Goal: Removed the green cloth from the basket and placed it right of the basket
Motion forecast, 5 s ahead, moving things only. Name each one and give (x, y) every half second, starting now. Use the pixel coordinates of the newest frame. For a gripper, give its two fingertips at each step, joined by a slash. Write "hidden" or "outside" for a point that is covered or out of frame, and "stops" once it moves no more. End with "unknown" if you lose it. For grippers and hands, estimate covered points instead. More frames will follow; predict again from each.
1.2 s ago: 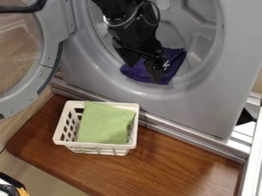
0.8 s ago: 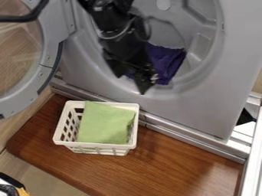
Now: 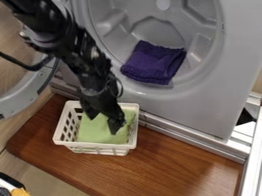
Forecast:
green cloth: (105, 124) (104, 127) (100, 130) (95, 126) (99, 106) (111, 94) (140, 123) (169, 152) (190, 173) (194, 180) (194, 182)
white plastic basket: (97, 128) (97, 128) (94, 127) (92, 128) stops
black robot gripper: (91, 119)/(113, 134) (90, 134)/(110, 145) (90, 140)/(99, 144) (86, 128)/(92, 131) (91, 107)/(98, 111) (103, 96)/(111, 101) (135, 127)/(144, 131) (167, 157)/(176, 162) (191, 177)/(199, 181) (182, 175)/(207, 184) (180, 165)/(213, 179)

